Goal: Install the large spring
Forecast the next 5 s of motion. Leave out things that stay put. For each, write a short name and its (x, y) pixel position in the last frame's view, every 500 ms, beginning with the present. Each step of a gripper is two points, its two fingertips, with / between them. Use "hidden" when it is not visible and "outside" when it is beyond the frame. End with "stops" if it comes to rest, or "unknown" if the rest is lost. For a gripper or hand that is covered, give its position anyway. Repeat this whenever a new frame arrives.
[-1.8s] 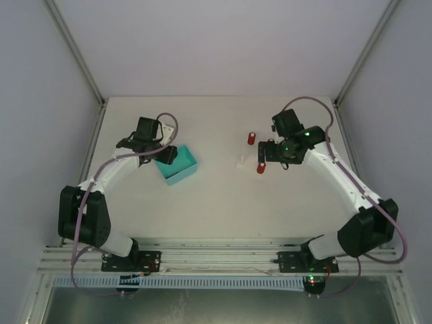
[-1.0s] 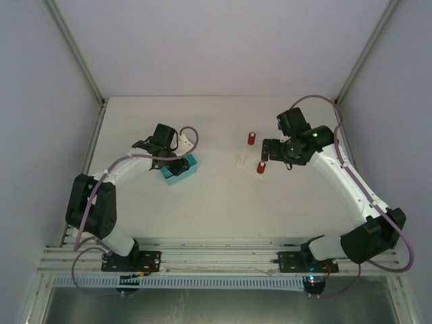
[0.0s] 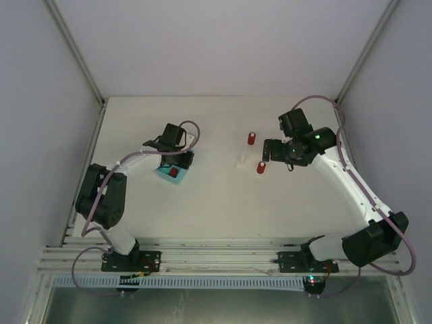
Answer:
large red spring: (173, 172) (169, 169) (167, 168) (166, 168) hidden hidden (169, 169) hidden (210, 148) (218, 152) (225, 154)
robot's left gripper: (189, 160)/(190, 160) (183, 156)/(193, 158) (168, 152)/(179, 154) (166, 163)/(175, 165) (165, 165)/(174, 167) (169, 166)/(177, 167) (169, 165)/(176, 167) (175, 138)/(183, 140) (209, 145)/(214, 151) (221, 148)/(225, 155) (227, 150)/(230, 158)
robot's right gripper: (265, 154)/(291, 158) (265, 154)/(291, 158) (265, 154)/(292, 158) (266, 154)/(293, 158) (267, 155)/(294, 158) (269, 154)/(296, 157) (268, 154)/(295, 158) (261, 146)/(287, 151) (240, 145)/(258, 149) (222, 149)/(237, 152) (217, 155)/(230, 157)

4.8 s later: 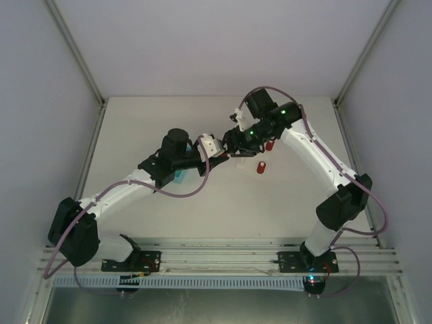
large red spring: (225, 154) hidden hidden hidden (213, 138) (213, 132) (214, 127) (214, 123) (215, 122) (217, 122) hidden
robot's left gripper: (225, 150)/(228, 158) (226, 150)/(229, 158) (224, 151)/(228, 159) (223, 146)/(227, 154) (217, 135)/(223, 141) (212, 120)/(218, 123) (212, 115)/(218, 117) (213, 114)/(218, 116) (214, 118)/(221, 120) (219, 121)/(224, 125) (224, 139)/(227, 147)
robot's right gripper: (218, 153)/(231, 156) (216, 156)/(227, 158) (218, 156)/(225, 158) (216, 152)/(230, 155) (229, 141)/(240, 140) (217, 143)/(231, 134) (210, 132)/(220, 125) (210, 130)/(216, 126) (211, 130)/(217, 125) (214, 141)/(229, 131) (230, 130)/(247, 130)

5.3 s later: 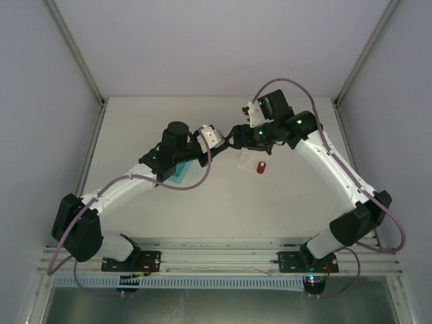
large red spring: hidden hidden hidden (244, 145) (246, 153) (243, 155) (242, 160) stops
robot's left gripper: (224, 139)/(227, 147) (225, 142)/(229, 150) (221, 140)/(228, 153) (192, 138)/(212, 154) (172, 135)/(194, 143) (169, 136)/(192, 144) (166, 137)/(189, 143) (147, 133)/(172, 136) (124, 150)/(148, 148) (130, 150)/(153, 150) (134, 151)/(157, 154)
robot's right gripper: (225, 143)/(240, 145) (218, 146)/(229, 148) (220, 146)/(226, 146) (243, 144)/(250, 144) (243, 150)/(251, 150) (240, 153)/(247, 153) (235, 157)/(248, 157) (257, 139)/(282, 140) (285, 147)/(310, 147) (283, 156)/(306, 156) (283, 154)/(307, 155)

